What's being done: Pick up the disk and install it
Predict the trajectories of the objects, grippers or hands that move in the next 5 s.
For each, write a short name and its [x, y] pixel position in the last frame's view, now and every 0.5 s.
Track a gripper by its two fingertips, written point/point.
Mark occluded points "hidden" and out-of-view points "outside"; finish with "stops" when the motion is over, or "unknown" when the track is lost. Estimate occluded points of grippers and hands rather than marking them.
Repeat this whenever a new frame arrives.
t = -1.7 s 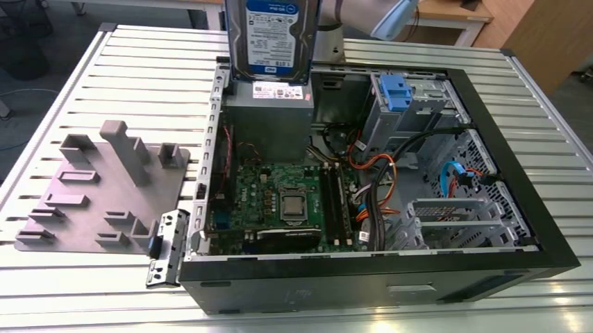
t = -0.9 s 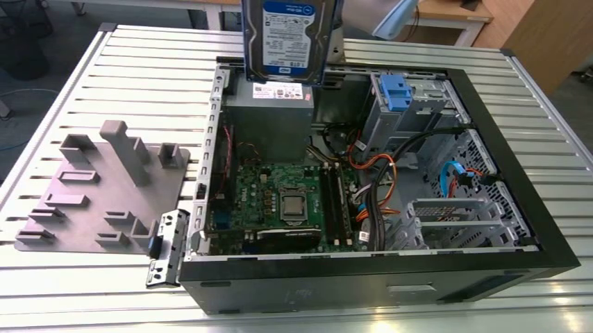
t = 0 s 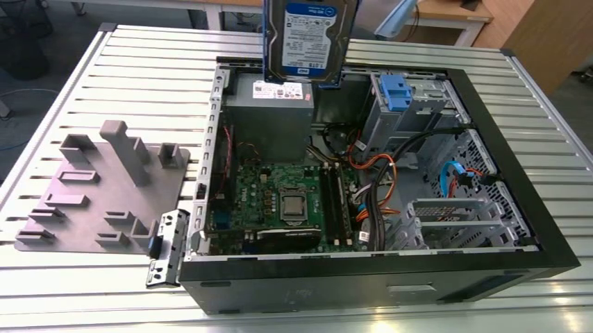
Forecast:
hard disk in blue caddy: [309, 32] [319, 33] [328, 34] [336, 35] [347, 36] [358, 36] [362, 37] [364, 38] [365, 40] [366, 44] [368, 49]
black robot gripper: outside outside outside outside outside outside [376, 2]/[373, 0] [377, 3]/[374, 0] [378, 5]/[375, 0] [380, 10]/[377, 2] [382, 15]/[379, 6]

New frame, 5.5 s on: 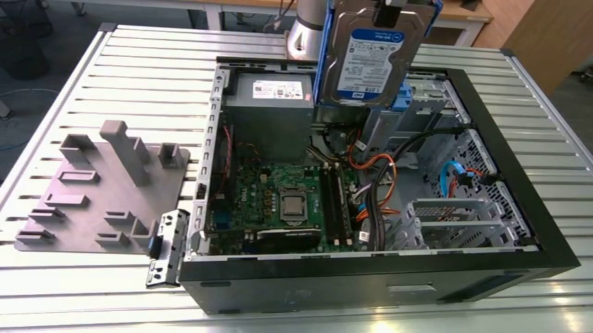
hard disk in blue caddy: [372, 56] [373, 61] [373, 63] [373, 63] [375, 66] [376, 69] [377, 73] [381, 81] [385, 92] [390, 106] [394, 116]
black robot gripper: [385, 23]/[382, 13] [387, 29]/[384, 18] [388, 31]/[385, 20] [388, 31]/[385, 20] [390, 35]/[386, 24] [392, 39]/[388, 27] [393, 43]/[389, 31] [397, 52]/[393, 40] [402, 66]/[398, 53] [408, 80]/[403, 67] [412, 92]/[407, 78]

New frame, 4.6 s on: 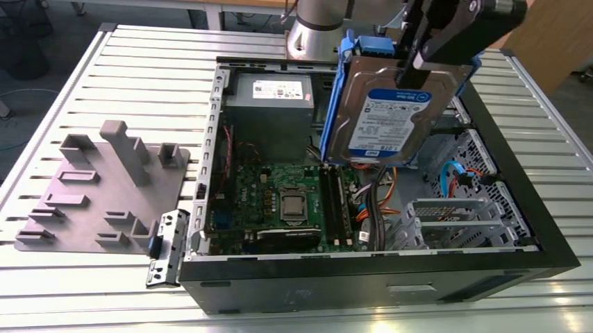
hard disk in blue caddy: [391, 108] [394, 118] [398, 127] [400, 135] [403, 142] [402, 144] [400, 147] [398, 151] [406, 152] [417, 153] [428, 153]
black robot gripper: [409, 83]/[404, 69] [413, 94]/[408, 80] [417, 105]/[412, 90] [421, 114]/[416, 98] [424, 122]/[418, 105] [423, 125]/[418, 108] [421, 128]/[416, 111] [418, 133]/[413, 116] [429, 135]/[423, 118] [443, 136]/[436, 119] [457, 137]/[449, 121]

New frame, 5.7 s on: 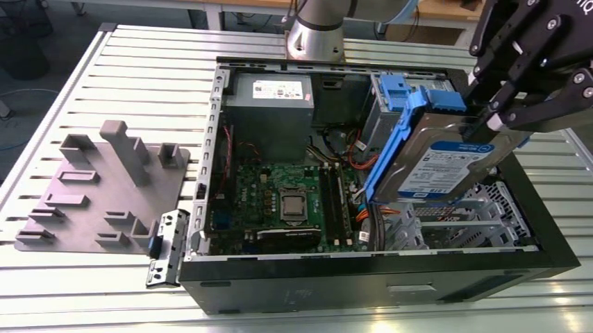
hard disk in blue caddy: [444, 154] [453, 155] [463, 156] [472, 157] [482, 158] [487, 160] [492, 162] [497, 165] [496, 166] stops
black robot gripper: [476, 139]/[468, 122] [487, 140]/[479, 123] [498, 142]/[490, 125] [510, 143]/[501, 126] [521, 144]/[511, 128] [527, 146]/[517, 130] [532, 149]/[523, 132] [538, 151]/[528, 134] [538, 153]/[527, 136] stops

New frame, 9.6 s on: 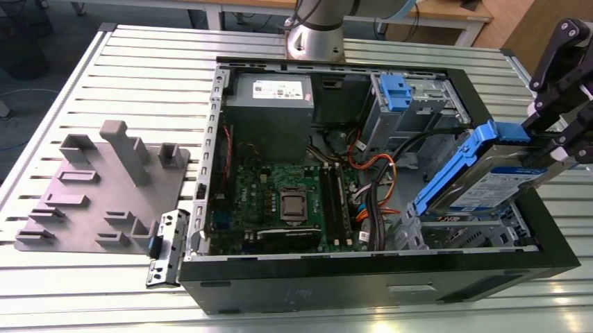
hard disk in blue caddy: [493, 175] [492, 176] [489, 178] [485, 181] [481, 185] [476, 190] [472, 193] [468, 197] [465, 200] [462, 203] [459, 205]
black robot gripper: [535, 163]/[524, 146] [533, 165]/[523, 148] [530, 167]/[520, 151] [525, 172]/[515, 155] [519, 177]/[509, 161] [512, 183]/[503, 168] [506, 189]/[497, 173] [500, 193]/[492, 177] [496, 197]/[488, 181] [491, 200]/[483, 185] [486, 204]/[479, 189]

